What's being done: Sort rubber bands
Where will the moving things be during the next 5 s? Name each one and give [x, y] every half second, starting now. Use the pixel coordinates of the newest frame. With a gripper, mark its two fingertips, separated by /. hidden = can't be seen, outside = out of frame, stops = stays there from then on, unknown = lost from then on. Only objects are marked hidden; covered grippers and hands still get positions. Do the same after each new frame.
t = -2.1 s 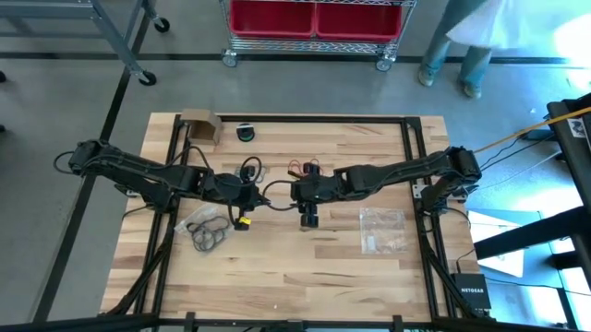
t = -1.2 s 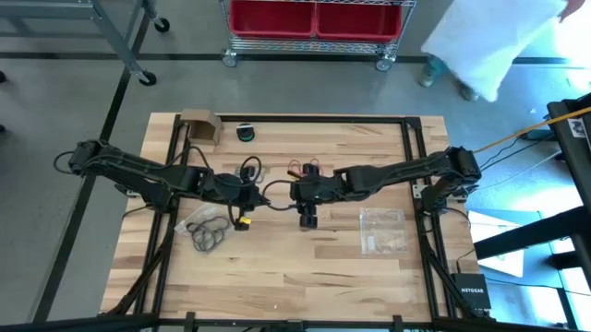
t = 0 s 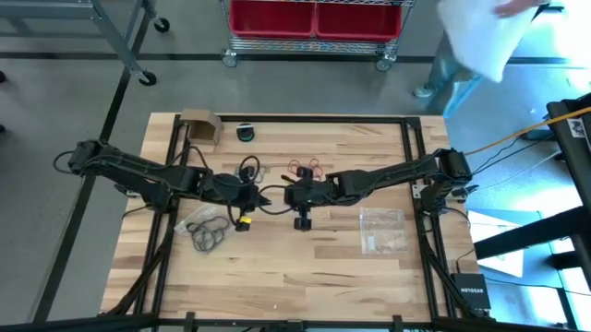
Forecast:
robot's left gripper: [271, 203]/[271, 203] [270, 192]/[270, 199] [283, 200]/[281, 208] [287, 195]/[285, 203] [288, 194]/[285, 202] [287, 197]/[284, 204] [285, 197]/[284, 197] [283, 209]/[283, 209] [277, 209]/[277, 209] [283, 187]/[282, 192] [285, 189]/[283, 198]
robot's right gripper: [286, 202]/[286, 200] [290, 194]/[290, 194] [289, 195]/[289, 195] [288, 196]/[289, 196] [288, 196]/[288, 196] [287, 195]/[287, 195] [286, 196]/[286, 196] [288, 186]/[288, 186] stops

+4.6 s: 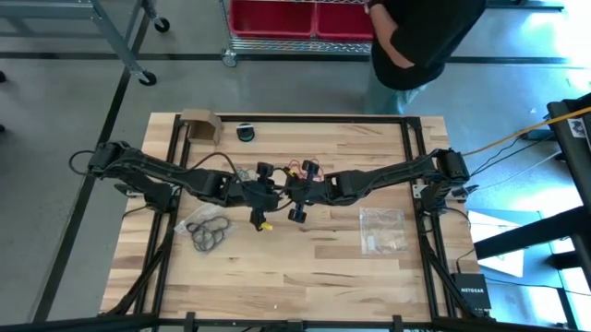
clear plastic zip bag: [284, 196] [284, 196] [284, 196] [284, 196] [284, 197] [281, 199] [278, 202] [277, 206] stops
robot's left gripper: [283, 190]/[282, 197] [286, 190]/[284, 199] [284, 190]/[282, 200] [284, 190]/[282, 198] [282, 196]/[282, 199] [274, 215]/[274, 215] [266, 209]/[266, 209] [270, 209]/[270, 209] stops

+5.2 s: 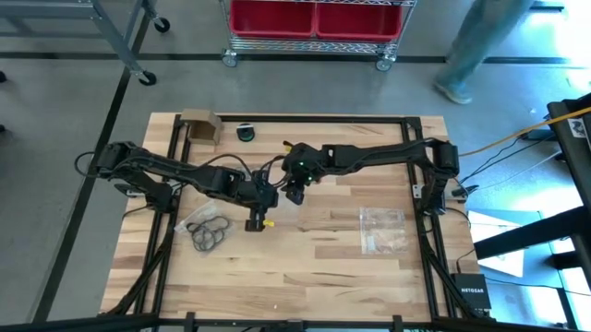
clear plastic zip bag: [281, 205] [281, 203] [280, 203] [279, 203] [279, 203] [277, 202] [274, 202] [271, 198] [268, 194] stops
robot's left gripper: [273, 206]/[273, 207] [274, 206]/[274, 206] [274, 205]/[274, 205] [275, 205]/[274, 207] [273, 197]/[273, 207] [270, 171]/[272, 180] [275, 176]/[277, 184] [272, 180]/[273, 188] [271, 186]/[271, 188] [270, 185]/[270, 185] [273, 182]/[273, 182]
robot's right gripper: [282, 189]/[284, 181] [282, 182]/[286, 172] [282, 184]/[283, 178] [282, 181]/[282, 181] [282, 181]/[282, 181] [281, 181]/[281, 181] [281, 183]/[281, 182] [277, 186]/[278, 186] [277, 189]/[277, 188] [277, 188]/[277, 181] [274, 199]/[274, 189]

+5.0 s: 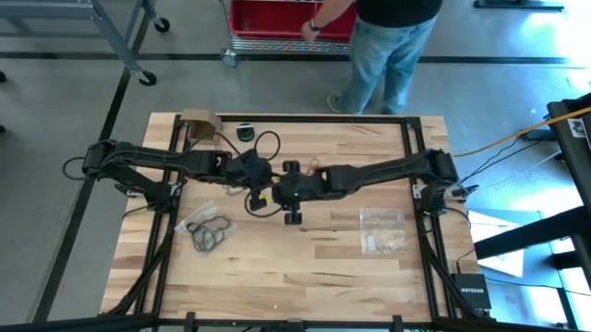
clear plastic zip bag: [267, 192] [266, 190] [264, 188] [261, 185] [258, 181] [256, 178] [259, 179] [266, 181] [273, 184] [277, 184] [279, 184]
red rubber band: hidden [297, 169] [297, 169] [297, 169] [297, 169] [297, 169] [300, 170] [304, 171] [307, 172] [312, 180] [312, 185]
red rubber band: [308, 172] [308, 172] [308, 172] [308, 172] [308, 172] [308, 172] [310, 172] [312, 173] [314, 173] [316, 184] [312, 192]
red rubber band: [314, 169] [314, 169] [314, 169] hidden hidden [313, 173] hidden hidden hidden [326, 187] [327, 197]
robot's left gripper: [273, 182]/[273, 182] [273, 175]/[273, 175] [273, 173]/[273, 173] [273, 174]/[273, 174] [272, 174]/[272, 174] [268, 163]/[268, 163] [268, 167]/[268, 167] [269, 173]/[269, 173] stops
robot's right gripper: [274, 199]/[274, 189] [275, 214]/[274, 204] [275, 213]/[274, 203] [283, 207]/[283, 196] [310, 186]/[310, 175] [308, 176]/[310, 167] [309, 184]/[310, 175] [307, 186]/[308, 180] [317, 177]/[317, 177] [318, 171]/[318, 171] [311, 178]/[311, 177]

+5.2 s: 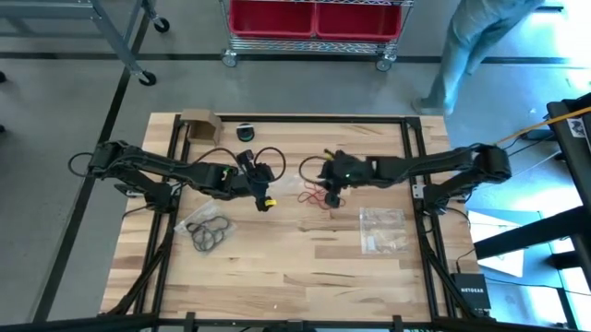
red rubber band: [312, 187] [312, 187] [312, 187] [313, 186] [317, 171] [295, 162] [279, 173] [278, 180] stops
robot's right gripper: [317, 184]/[318, 179] [313, 193]/[316, 186] [313, 189]/[315, 185] [314, 181]/[314, 181] [316, 163]/[316, 163] [299, 157]/[299, 157] [280, 165]/[280, 165] [281, 174]/[281, 174] [285, 177]/[285, 177] [288, 180]/[288, 172] [315, 187]/[315, 175]

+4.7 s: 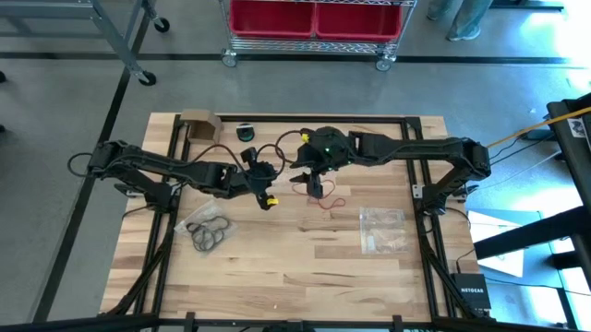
red rubber band: [311, 188] [311, 188] [311, 188] [310, 188] [310, 188] [311, 189] [327, 191] [322, 179] [310, 175] [299, 175] [288, 175]
robot's right gripper: [290, 180]/[290, 169] [324, 192]/[324, 181] [329, 196]/[329, 185] [323, 190]/[322, 179] [324, 191]/[324, 182] [324, 191]/[324, 191] [333, 188]/[333, 188] [332, 173]/[332, 173] [319, 157]/[319, 157] [291, 156]/[291, 155] [283, 157]/[283, 157]

